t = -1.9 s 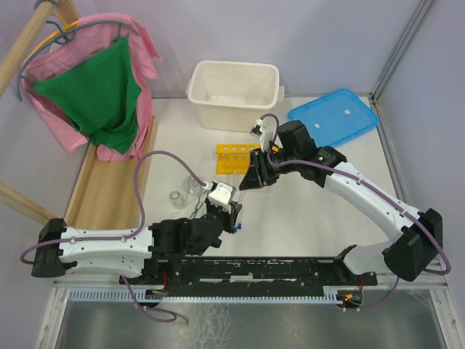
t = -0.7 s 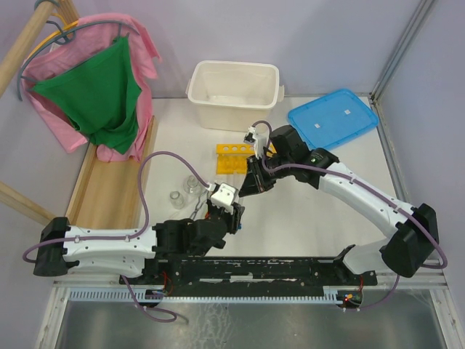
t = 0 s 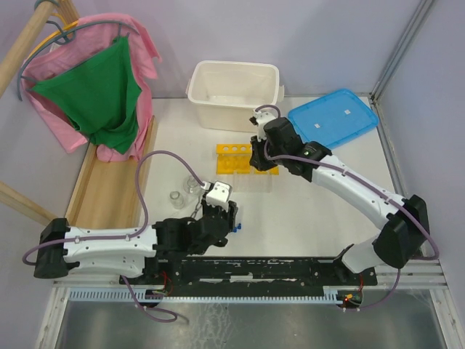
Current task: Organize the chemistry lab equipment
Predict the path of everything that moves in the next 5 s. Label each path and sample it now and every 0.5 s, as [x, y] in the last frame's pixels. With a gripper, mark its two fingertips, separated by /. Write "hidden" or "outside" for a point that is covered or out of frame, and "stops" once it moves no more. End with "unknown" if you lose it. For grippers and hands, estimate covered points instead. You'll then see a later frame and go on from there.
robot's left gripper: [224, 202]/[236, 206] [205, 183]/[216, 183] [209, 186]/[219, 187] [209, 187]/[220, 187] [209, 187]/[221, 188] [216, 194]/[225, 196] [240, 215]/[248, 218] [239, 217]/[245, 220] [239, 219]/[245, 221] [242, 216]/[248, 218] [242, 215]/[247, 216]
robot's right gripper: [252, 162]/[253, 161] [245, 150]/[246, 150] [241, 144]/[242, 143] [242, 147]/[243, 147] [240, 151]/[244, 149] [259, 144]/[265, 142] [295, 173]/[301, 172] [299, 181]/[305, 180] [299, 182]/[305, 181] stops

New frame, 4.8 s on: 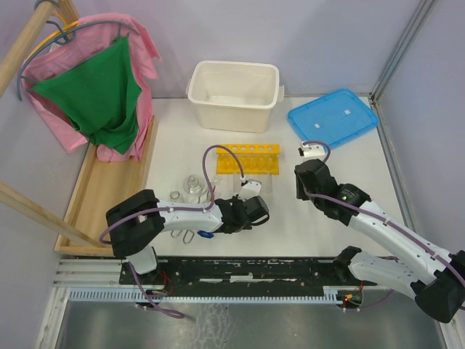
blue-capped test tube: hidden [240, 217] hidden [238, 214] [237, 206] [232, 196] [229, 186] [231, 182] stops
robot's left gripper: [242, 216]/[247, 218] [239, 210]/[245, 212] [237, 214]/[242, 216] [238, 209]/[241, 210] [239, 209]/[239, 209] [230, 186]/[230, 186] [224, 176]/[224, 176] stops
robot's right gripper: [298, 185]/[304, 184] [296, 186]/[302, 185] [296, 188]/[301, 187] [295, 189]/[300, 188] [295, 188]/[300, 187] [281, 186]/[286, 185] [257, 189]/[262, 187] [245, 192]/[248, 189] [239, 193]/[241, 191] [235, 195]/[237, 193] [234, 194]/[236, 192]

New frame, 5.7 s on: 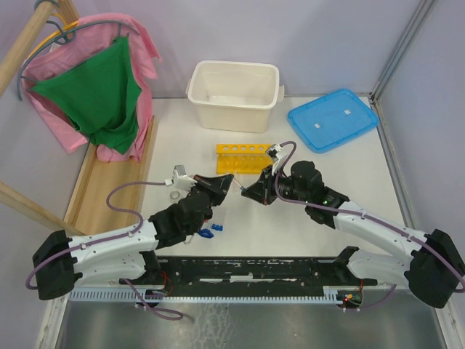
blue-capped test tube: [238, 183] [245, 177] [256, 178] [260, 192] [259, 197] [255, 196] [254, 196] [254, 196] [254, 190] [253, 191] [254, 202]
robot's left gripper: [230, 175]/[230, 175] [231, 186]/[236, 183] [227, 208]/[235, 209] [232, 232]/[243, 238] [197, 208]/[219, 216] [189, 182]/[213, 197] [219, 166]/[241, 181] [232, 171]/[248, 186] [235, 179]/[248, 195] [239, 183]/[250, 199] [238, 190]/[249, 203]
robot's right gripper: [244, 191]/[244, 191] [253, 183]/[253, 183] [264, 185]/[264, 185] [270, 203]/[270, 203] [269, 206]/[269, 206] [264, 204]/[264, 204] [264, 204]/[264, 204] [264, 204]/[264, 204] [264, 197]/[264, 197] [263, 196]/[263, 196] [268, 215]/[268, 215]

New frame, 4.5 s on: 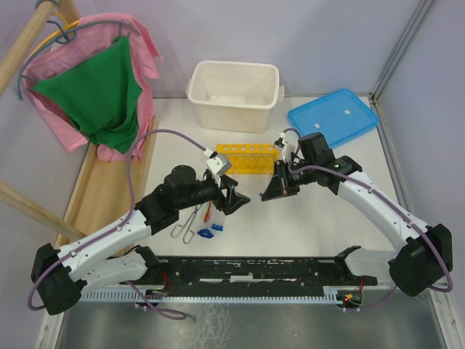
blue-capped test tube: [253, 191] [254, 202] [255, 209] [255, 207] [253, 203] [248, 200] [244, 199] [242, 200] [241, 201] [238, 201] [232, 201]
robot's left gripper: [239, 184]/[250, 199] [238, 190]/[249, 204] [239, 202]/[249, 214] [241, 196]/[249, 200] [235, 200]/[242, 197] [234, 200]/[237, 194] [233, 197]/[235, 190] [233, 197]/[234, 192] [234, 195]/[234, 193] [230, 195]/[230, 194] [220, 195]/[220, 194]
robot's right gripper: [263, 198]/[263, 198] [268, 216]/[268, 216] [266, 215]/[266, 215] [266, 216]/[266, 216] [264, 211]/[264, 211] [259, 208]/[260, 208] [254, 208]/[254, 208] [252, 209]/[252, 209] [250, 210]/[250, 210] [248, 209]/[249, 208] [252, 196]/[257, 194]

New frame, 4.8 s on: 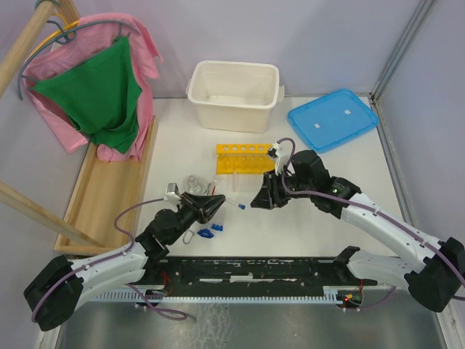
blue-capped test tube: [234, 202] [229, 197] [231, 190] [232, 187] [231, 184] [229, 182] [229, 182] [229, 182] [229, 182] [229, 182] [243, 169]
robot's left gripper: [224, 196]/[223, 195] [218, 193]/[217, 191] [221, 186]/[221, 185] [223, 183]/[223, 182] [222, 180]/[221, 179] [220, 179]/[219, 178] [220, 179]/[219, 178] [221, 179]/[220, 177] [221, 180]/[220, 178] [221, 180]/[221, 179] [223, 181]/[224, 175]
robot's right gripper: [251, 204]/[256, 201] [251, 194]/[256, 192] [247, 190]/[252, 187] [245, 187]/[250, 184] [244, 188]/[248, 185] [240, 187]/[243, 184] [236, 189]/[239, 186] [235, 189]/[238, 186] [235, 184]/[237, 182] [236, 184]/[237, 183] [246, 170]/[247, 169]

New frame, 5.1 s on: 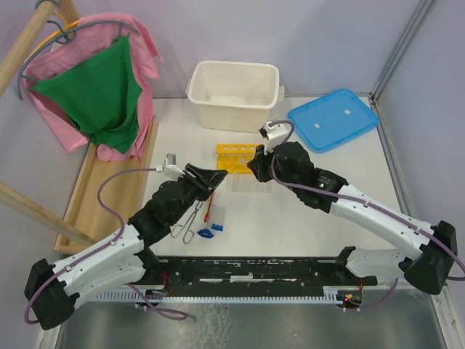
blue-capped test tube: [247, 164] [271, 157] [270, 164] [267, 170] [267, 172] [267, 174] stops
robot's left gripper: [222, 176]/[226, 171] [215, 180]/[220, 179] [215, 185]/[221, 184] [215, 186]/[220, 185] [214, 188]/[220, 187] [216, 188]/[221, 188] [215, 189]/[222, 188] [212, 201]/[218, 201] [220, 212]/[223, 212] stops
robot's right gripper: [250, 163]/[251, 162] [273, 153]/[275, 152] [269, 163]/[271, 162] [267, 170]/[268, 169] [267, 168]/[268, 168] [268, 169]/[269, 169] [267, 168]/[271, 166] [280, 176]/[285, 175] [280, 193]/[285, 192] [282, 197]/[287, 196] [283, 198]/[287, 197]

